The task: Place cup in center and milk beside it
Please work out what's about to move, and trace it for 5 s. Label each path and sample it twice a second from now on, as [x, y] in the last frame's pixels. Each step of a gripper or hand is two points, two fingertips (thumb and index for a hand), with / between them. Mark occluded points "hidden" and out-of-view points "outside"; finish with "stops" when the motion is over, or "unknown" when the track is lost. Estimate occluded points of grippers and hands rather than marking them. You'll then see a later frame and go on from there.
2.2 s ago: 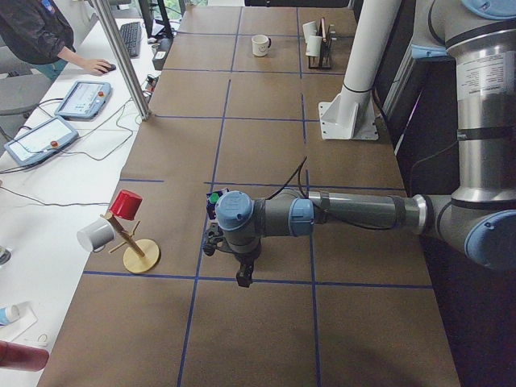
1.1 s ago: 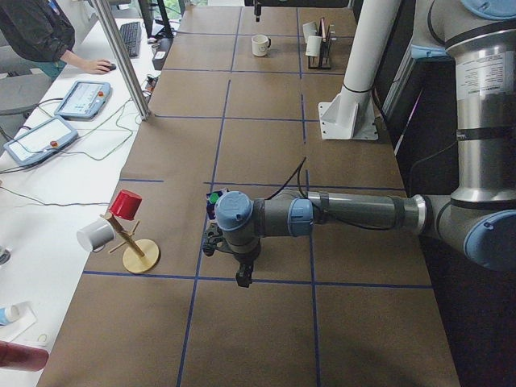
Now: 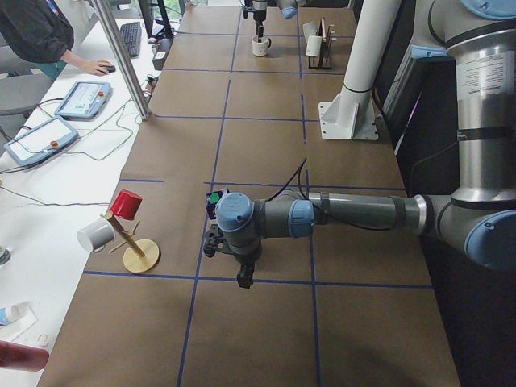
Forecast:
white mug with dark handle: [260, 45] [256, 46] [252, 47] [248, 51] [244, 69] [240, 87] [237, 103] [239, 106] stops
hand on the left: [106, 63]/[113, 67] [106, 63]/[112, 67] [105, 62]/[112, 67] [105, 62]/[111, 67] [105, 62]/[112, 67] [105, 62]/[112, 67] [104, 62]/[110, 67] [90, 60]/[95, 68] [80, 61]/[86, 69] [72, 62]/[77, 70] [60, 67]/[65, 75]
robot's left gripper: [250, 283]/[257, 254] [250, 282]/[257, 254] [250, 282]/[257, 254] [250, 281]/[257, 253] [250, 281]/[257, 253] [250, 281]/[257, 252] [250, 281]/[258, 253] [251, 282]/[258, 253] [249, 281]/[257, 253] [242, 275]/[250, 248] [224, 262]/[235, 236]
robot's right gripper: [261, 45]/[259, 38] [260, 47]/[259, 44] [259, 46]/[259, 45] [248, 49]/[249, 49] [243, 72]/[244, 72] [239, 93]/[239, 93] [242, 101]/[243, 100] [244, 104]/[245, 103] [236, 96]/[244, 88] [232, 59]/[238, 50] [241, 29]/[242, 21]

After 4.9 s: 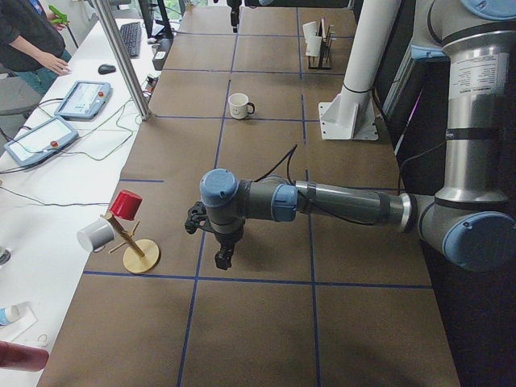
blue and white milk carton: hidden hidden [220, 211] [220, 211] [220, 211] [220, 211] [220, 211] [219, 202] [220, 185] [227, 141] [231, 125]
hand on the left: [65, 64]/[71, 71] [43, 79]/[47, 87] [20, 94]/[24, 102] [11, 103]/[14, 109] [9, 103]/[12, 109] stops
hand on the right: [59, 17]/[64, 25] [50, 19]/[57, 27] [42, 20]/[50, 29] [38, 16]/[44, 28] [38, 15]/[44, 27] [37, 15]/[45, 25] [37, 14]/[45, 24] [36, 14]/[45, 25] [35, 15]/[45, 28] [35, 21]/[45, 31] [34, 22]/[45, 32]
robot's left gripper: [228, 265]/[239, 238] [217, 254]/[229, 228] [211, 227]/[223, 203] [214, 197]/[216, 175] [219, 199]/[220, 178] [217, 208]/[219, 187] [214, 215]/[217, 194] [214, 209]/[215, 199] [212, 179]/[213, 170] [221, 134]/[222, 127] [229, 104]/[229, 99]
robot's right gripper: [238, 35]/[239, 27] [254, 13]/[252, 5] [262, 5]/outside stops

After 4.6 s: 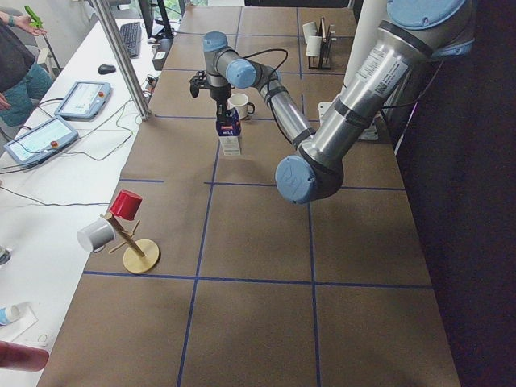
blue and white milk carton: [229, 132] [232, 123] [235, 114] [236, 110] stops
robot's left gripper: [224, 127]/[225, 120] [229, 103]/[229, 97] [231, 105]/[231, 99] [231, 104]/[231, 91] [223, 105]/[227, 92] [214, 157]/[225, 139] [225, 225]/[236, 201] [233, 278]/[244, 249] [244, 294]/[253, 265] [250, 300]/[258, 270] [251, 300]/[259, 270]

